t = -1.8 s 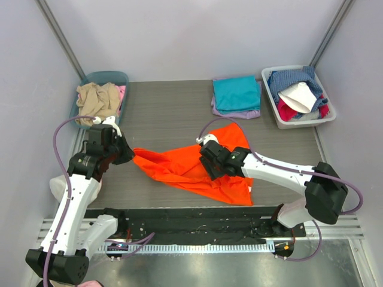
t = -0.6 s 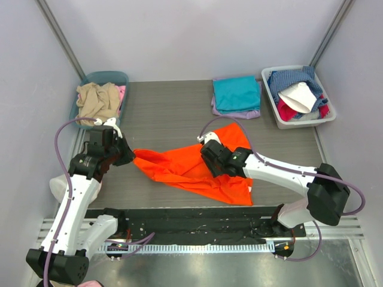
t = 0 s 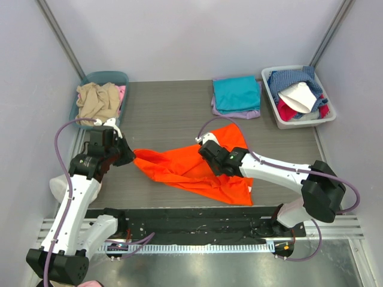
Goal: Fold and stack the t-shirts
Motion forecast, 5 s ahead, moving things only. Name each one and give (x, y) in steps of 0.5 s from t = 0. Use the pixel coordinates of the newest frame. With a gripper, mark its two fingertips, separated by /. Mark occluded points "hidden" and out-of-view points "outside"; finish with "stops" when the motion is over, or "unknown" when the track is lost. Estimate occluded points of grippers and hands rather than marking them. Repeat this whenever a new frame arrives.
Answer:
orange t-shirt: (203, 168) (203, 168) (203, 168) (203, 168) (203, 168) (203, 168) (203, 166) (202, 163) (199, 134) (204, 134) (205, 139)
robot's left gripper: (135, 155)/(135, 155) (135, 156)/(135, 156) (135, 157)/(135, 157) (135, 157)/(135, 157) (135, 157)/(135, 157) (135, 157)/(135, 157) (135, 158)/(135, 158) (130, 142)/(131, 142) (122, 103)/(123, 103) (120, 115)/(121, 115) (105, 154)/(105, 154)
robot's right gripper: (218, 167)/(218, 167) (219, 164)/(219, 164) (213, 166)/(223, 160) (214, 164)/(225, 158) (217, 160)/(227, 156) (219, 159)/(224, 157) (223, 160)/(223, 160) (231, 139)/(231, 139) (268, 96)/(268, 96) (276, 89)/(276, 89) (304, 107)/(304, 107)

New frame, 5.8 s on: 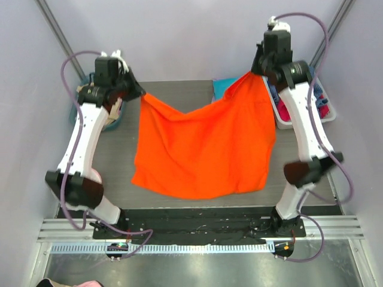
orange t-shirt: (206, 146) (198, 98) (200, 134) (194, 146) (194, 148) (193, 147) (192, 145) (197, 127) (200, 123) (194, 153) (197, 170)
robot's left gripper: (144, 92)/(145, 91) (117, 73)/(117, 73) (139, 152)/(140, 152) (135, 157)/(135, 157) (136, 166)/(136, 165) (129, 174)/(129, 174) (123, 170)/(123, 170) (124, 141)/(124, 141) (114, 95)/(114, 95) (103, 123)/(104, 123) (118, 118)/(119, 118)
robot's right gripper: (256, 65)/(256, 65) (287, 47)/(287, 47) (253, 145)/(253, 145) (253, 161)/(253, 161) (249, 172)/(249, 172) (252, 166)/(252, 166) (251, 157)/(251, 157) (252, 116)/(252, 116) (264, 71)/(264, 71) (281, 94)/(281, 94) (267, 99)/(267, 99)

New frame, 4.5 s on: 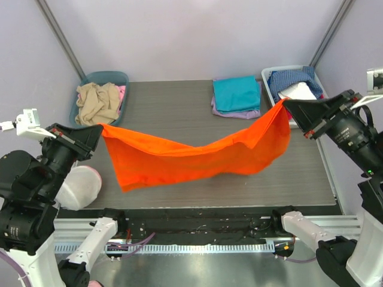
orange t-shirt: (194, 155) (197, 170) (203, 159) (208, 149) (206, 153) (204, 158) (204, 158) (204, 158) (201, 151) (199, 148) (199, 148)
robot's left gripper: (102, 123)/(103, 123) (123, 113)/(123, 113) (121, 34)/(121, 34) (135, 137)/(135, 137) (138, 172)/(138, 172) (134, 170)/(134, 170) (132, 168)/(132, 168) stops
robot's right gripper: (284, 97)/(284, 97) (263, 96)/(263, 96) (276, 20)/(276, 20) (253, 128)/(253, 128) (243, 170)/(243, 170) (242, 174)/(242, 174) (233, 163)/(245, 167) (239, 154)/(252, 159) (236, 140)/(249, 144) (234, 123)/(249, 125) (224, 137)/(235, 140)

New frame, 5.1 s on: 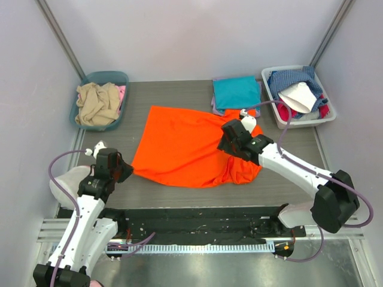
robot's right gripper: (220, 145)/(231, 149) (219, 148)/(228, 154) (225, 153)/(233, 158) (228, 157)/(236, 162) (227, 157)/(234, 162) (225, 156)/(232, 161) (226, 158)/(231, 162) (230, 163)/(230, 163) (230, 149)/(230, 149) (236, 163)/(236, 163) (231, 169)/(234, 169)

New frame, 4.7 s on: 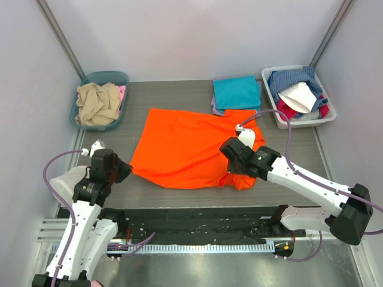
robot's left gripper: (130, 167)/(131, 167) (130, 167)/(130, 167) (130, 167)/(130, 167) (130, 167)/(131, 167) (130, 167)/(131, 167) (130, 167)/(131, 167) (130, 167)/(131, 167) (130, 167)/(131, 167) (130, 167)/(131, 167) (130, 164)/(130, 164) (128, 150)/(129, 150)
robot's right gripper: (232, 167)/(232, 167) (229, 169)/(240, 170) (228, 161)/(243, 158) (231, 154)/(242, 153) (223, 163)/(234, 162) (227, 166)/(233, 166) (226, 168)/(233, 168) (224, 170)/(233, 171) (225, 172)/(226, 172) (225, 161)/(225, 161) (230, 149)/(230, 149)

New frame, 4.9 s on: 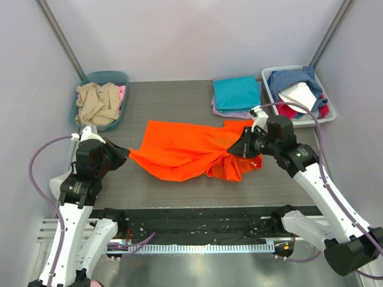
orange t-shirt: (197, 149) (199, 160) (198, 162) (198, 163) (197, 161) (194, 157) (193, 158) (193, 172) (196, 102) (187, 111) (185, 139)
robot's left gripper: (128, 150)/(128, 150) (130, 155)/(130, 155) (130, 157)/(130, 157) (132, 158)/(132, 158) (132, 158)/(132, 158) (128, 125)/(129, 125) (126, 155)/(126, 155) (144, 145)/(144, 144) (149, 58)/(150, 58) (139, 120)/(139, 120) (139, 162)/(139, 162)
robot's right gripper: (229, 150)/(229, 150) (228, 181)/(228, 181) (220, 186)/(224, 186) (224, 185)/(224, 185) (224, 174)/(224, 174) (227, 123)/(227, 123) (240, 154)/(240, 154) (227, 140)/(227, 140) (242, 53)/(242, 53) (243, 115)/(243, 115) (231, 165)/(231, 165)

